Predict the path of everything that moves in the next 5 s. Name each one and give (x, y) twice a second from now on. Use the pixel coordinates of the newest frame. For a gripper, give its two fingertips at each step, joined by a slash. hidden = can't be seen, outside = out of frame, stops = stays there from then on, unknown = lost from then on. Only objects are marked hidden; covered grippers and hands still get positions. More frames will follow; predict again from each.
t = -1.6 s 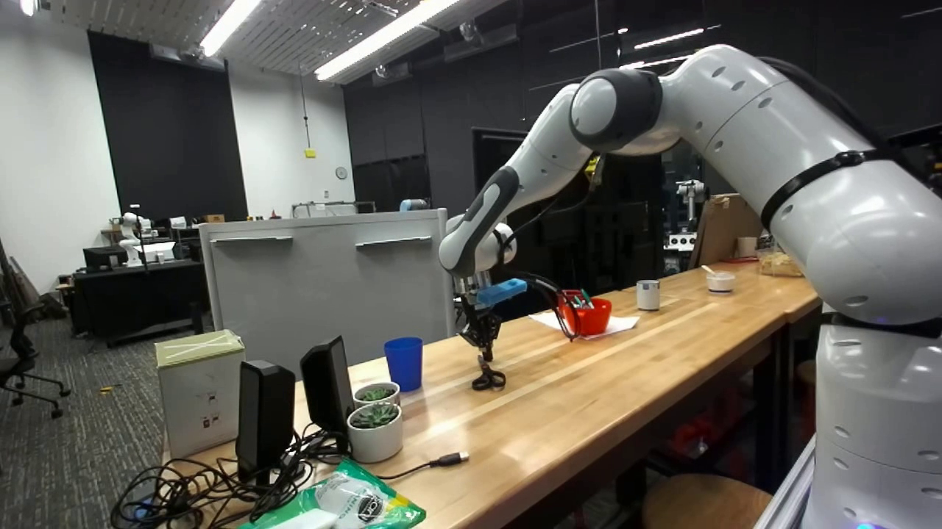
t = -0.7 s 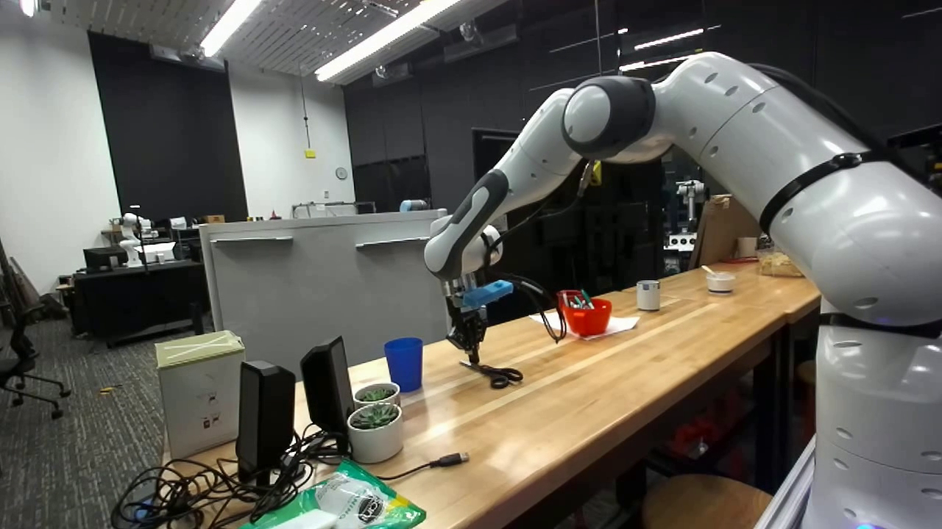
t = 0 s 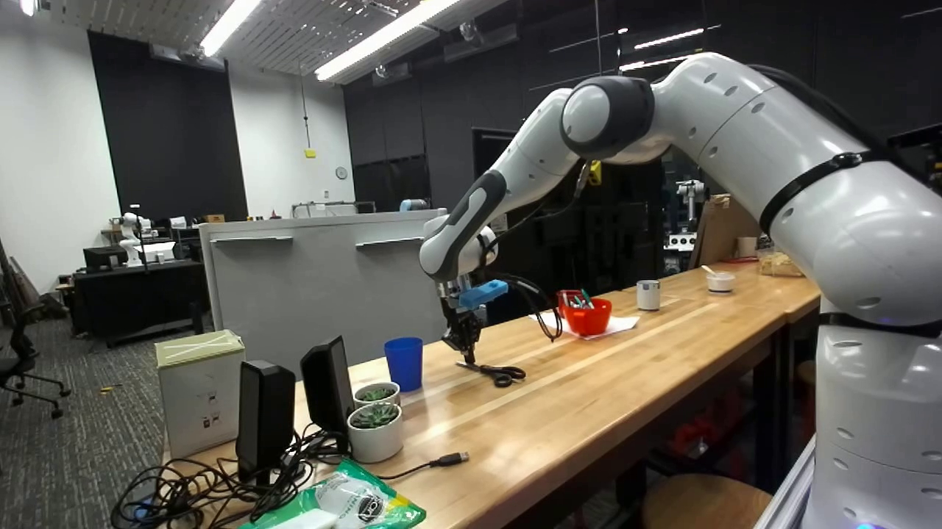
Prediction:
gripper: (471, 362)/(471, 363) (467, 364)/(467, 364) (467, 364)/(466, 364) (464, 365)/(463, 365) (461, 366)/(460, 366) (455, 368)/(455, 368) stops

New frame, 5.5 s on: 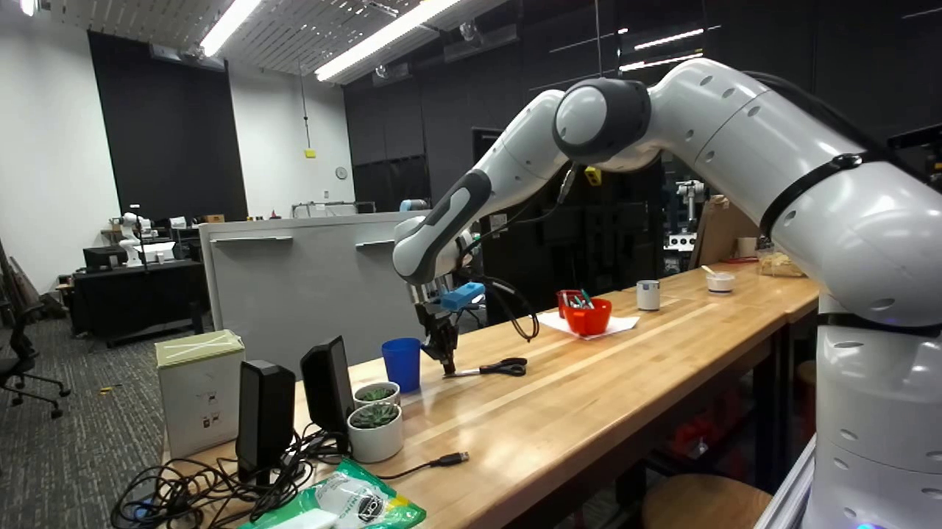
gripper: (451, 372)/(451, 372) (451, 373)/(451, 373) (451, 374)/(451, 374) (452, 375)/(452, 376) (454, 377)/(454, 377) (455, 378)/(455, 378) (451, 376)/(451, 376) (436, 350)/(436, 350) (454, 318)/(454, 318) (508, 311)/(508, 311) (549, 312)/(542, 315)

